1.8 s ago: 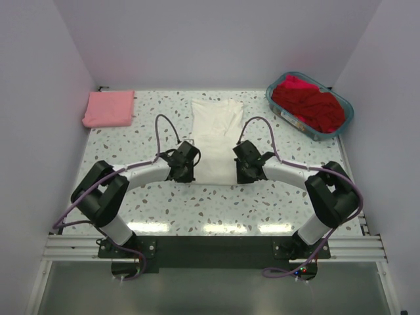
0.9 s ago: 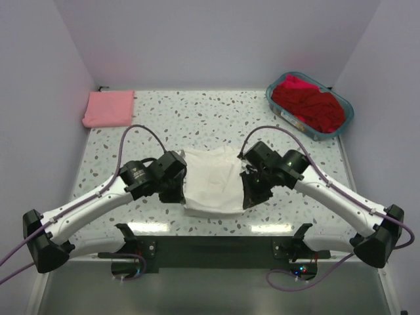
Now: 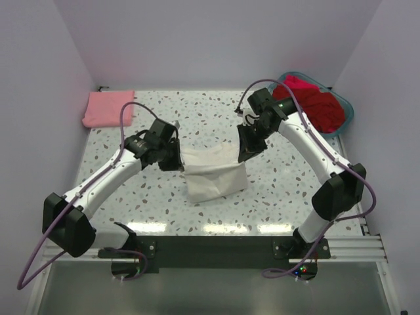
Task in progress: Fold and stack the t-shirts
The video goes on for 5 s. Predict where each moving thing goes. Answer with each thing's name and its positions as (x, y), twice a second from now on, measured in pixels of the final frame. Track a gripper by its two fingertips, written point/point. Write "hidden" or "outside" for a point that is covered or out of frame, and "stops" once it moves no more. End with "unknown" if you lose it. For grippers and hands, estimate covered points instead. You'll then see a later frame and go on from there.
white t-shirt: (215, 173) (213, 169) (215, 164) (214, 163) (215, 161) (215, 161) (217, 160) stops
robot's left gripper: (183, 169)/(183, 169) (183, 151)/(183, 151) (186, 145)/(186, 145) (180, 142)/(191, 139) (190, 139)/(196, 139) (200, 137)/(203, 137) (191, 127)/(201, 126) (199, 173)/(201, 173) (192, 175)/(195, 174) (195, 156)/(198, 155) (187, 155)/(189, 153)
robot's right gripper: (241, 161)/(241, 161) (232, 146)/(232, 146) (241, 148)/(241, 148) (242, 148)/(251, 149) (229, 137)/(236, 140) (230, 139)/(236, 143) (230, 128)/(235, 133) (220, 168)/(224, 173) (232, 170)/(234, 175) (224, 142)/(227, 147) (235, 148)/(237, 153)

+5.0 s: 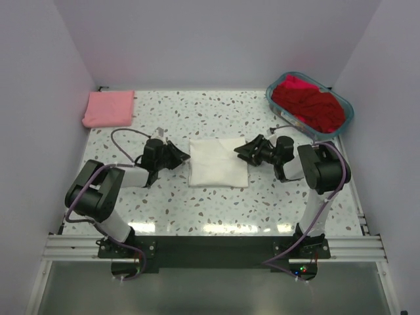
robot's left gripper: (187, 157)/(189, 156) (197, 135)/(200, 133) (195, 141)/(198, 139) (167, 119)/(184, 112) (142, 161)/(160, 154) (139, 176)/(157, 168) (141, 177)/(159, 169) (155, 174)/(171, 164) (178, 176)/(191, 165) (190, 178)/(201, 165) (196, 178)/(203, 170)
robot's right gripper: (234, 149)/(237, 154) (232, 127)/(235, 132) (243, 134)/(246, 140) (241, 130)/(253, 132) (203, 181)/(213, 171) (186, 189)/(192, 180) (191, 187)/(192, 184) (196, 187)/(196, 187) (197, 182)/(197, 182) stops

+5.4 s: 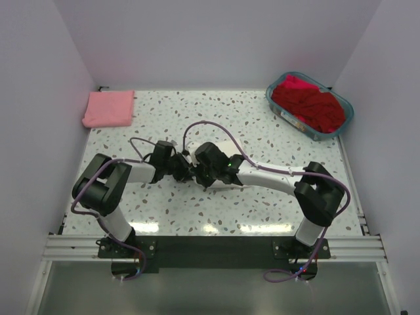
white t-shirt: (217, 163) (210, 159) (182, 140) (164, 121) (149, 107) (138, 99) (130, 98) (121, 98) (116, 103) (110, 103) (109, 106)
robot's left gripper: (199, 174)/(199, 174) (188, 160)/(189, 159) (157, 134)/(158, 134) (143, 112)/(144, 112) (126, 100)/(127, 100) (121, 86)/(122, 86) (117, 91)/(118, 91) (105, 90)/(106, 90) (94, 97)/(95, 97) (85, 98)/(86, 98) (80, 102)/(86, 102)
robot's right gripper: (198, 181)/(198, 181) (198, 183)/(214, 169) (226, 185)/(245, 175) (231, 187)/(251, 176) (233, 185)/(252, 174) (233, 181)/(252, 170) stops

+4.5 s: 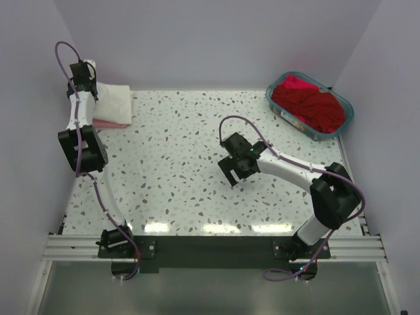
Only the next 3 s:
robot's left gripper: (85, 98)/(86, 98) (80, 102)/(86, 102) (77, 101)/(94, 100) (139, 108)/(158, 105) (134, 126)/(157, 123) (93, 158)/(116, 144) (96, 162)/(117, 146)
robot's right gripper: (235, 181)/(253, 169) (236, 181)/(254, 169) (235, 181)/(254, 168) (239, 168)/(260, 160) (285, 140)/(312, 144) (310, 161)/(339, 165) (304, 165)/(333, 167)

